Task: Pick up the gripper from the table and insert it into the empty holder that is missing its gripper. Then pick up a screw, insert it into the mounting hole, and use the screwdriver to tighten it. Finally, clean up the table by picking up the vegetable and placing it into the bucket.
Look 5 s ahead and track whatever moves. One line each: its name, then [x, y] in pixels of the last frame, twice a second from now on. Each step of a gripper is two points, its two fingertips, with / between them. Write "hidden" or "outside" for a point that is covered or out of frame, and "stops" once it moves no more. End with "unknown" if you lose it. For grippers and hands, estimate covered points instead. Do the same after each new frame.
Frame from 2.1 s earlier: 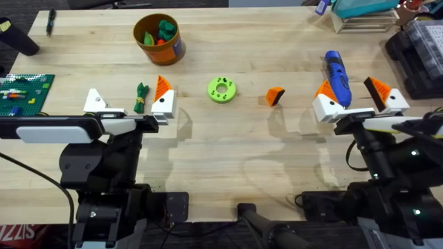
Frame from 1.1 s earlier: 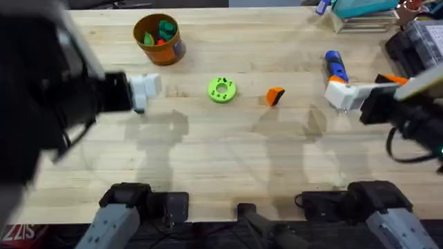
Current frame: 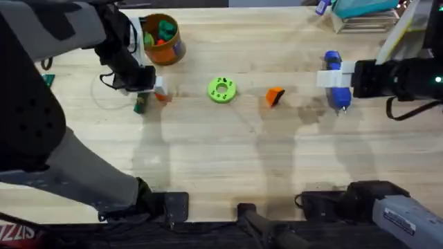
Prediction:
left gripper: [147, 82]/[165, 101] [151, 71]/[170, 87] [156, 61]/[175, 73] [148, 69]/[176, 75] [132, 89]/[175, 86] [123, 105]/[178, 98] [144, 100]/[197, 112] [165, 94]/[217, 126] [169, 93]/[221, 130] stops
right gripper: [323, 82]/[346, 76] [323, 83]/[346, 77] [323, 85]/[345, 78] [323, 85]/[345, 78] [323, 85]/[345, 78] [323, 85]/[345, 78] [323, 85]/[345, 78] [323, 85]/[345, 78] [323, 85]/[345, 78] [319, 85]/[342, 78] [292, 86]/[319, 78]

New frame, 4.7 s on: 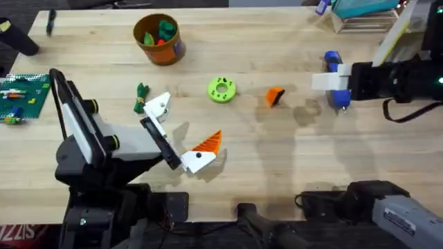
orange gripper finger with black pad: [275, 96] [275, 96] [275, 96] [274, 97] [261, 89] [247, 80] [213, 95] [190, 107] [184, 104] [182, 101] [177, 105]
right gripper: [317, 85]/[341, 78] [276, 86]/[304, 78] [264, 105]/[281, 93] [266, 108]/[273, 99] [255, 93]/[260, 90] [244, 78]/[247, 82] [214, 89]/[220, 98] [193, 100]/[202, 110] [187, 97]/[196, 107] [186, 94]/[194, 105] [181, 98]/[190, 109]

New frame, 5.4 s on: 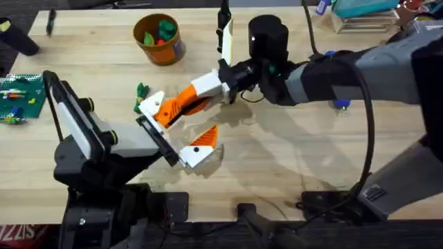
orange gripper finger with black pad: [168, 111] [168, 109] [170, 107] [176, 102] [167, 102] [162, 102] [166, 103] [174, 106] [181, 109] stops
left gripper: [163, 91]/[217, 124] [163, 92]/[216, 124] [165, 93]/[218, 125] [168, 93]/[220, 129] [162, 93]/[215, 123] [159, 92]/[213, 120] [169, 94]/[216, 124] [185, 100]/[220, 132] [202, 105]/[225, 139] stops
right gripper: [173, 104]/[182, 114] [172, 100]/[181, 110] [173, 98]/[182, 107] [177, 93]/[184, 102] [169, 93]/[176, 104] [163, 93]/[171, 104] [173, 98]/[183, 110] [190, 107]/[205, 120] [208, 115]/[227, 129] [217, 105]/[236, 110] [224, 90]/[242, 82]

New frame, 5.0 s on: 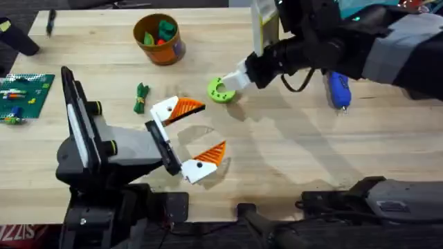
right gripper: [224, 90]/[242, 82] [218, 88]/[233, 80] [213, 83]/[228, 76] [214, 84]/[227, 77] [216, 83]/[227, 77] [219, 82]/[226, 78] [221, 82]/[226, 78] [221, 70]/[225, 67] [210, 55]/[214, 52] [168, 72]/[172, 69] [150, 92]/[154, 89]

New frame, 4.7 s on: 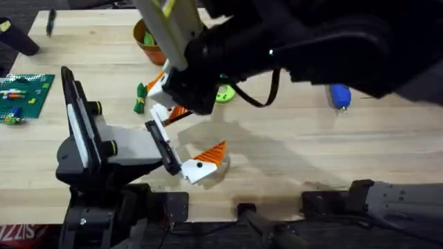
right gripper: [145, 87]/[149, 84] [154, 95]/[157, 93] [156, 99]/[160, 96] stops

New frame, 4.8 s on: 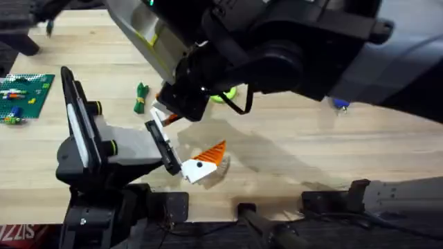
right gripper: [157, 98]/[161, 95] [158, 98]/[161, 95] [158, 98]/[162, 96] [159, 99]/[162, 96] [160, 101]/[163, 98] [161, 104]/[165, 101] [163, 107]/[166, 104] [164, 110]/[167, 107] [163, 110]/[167, 107] [160, 113]/[168, 105] [147, 129]/[176, 97]

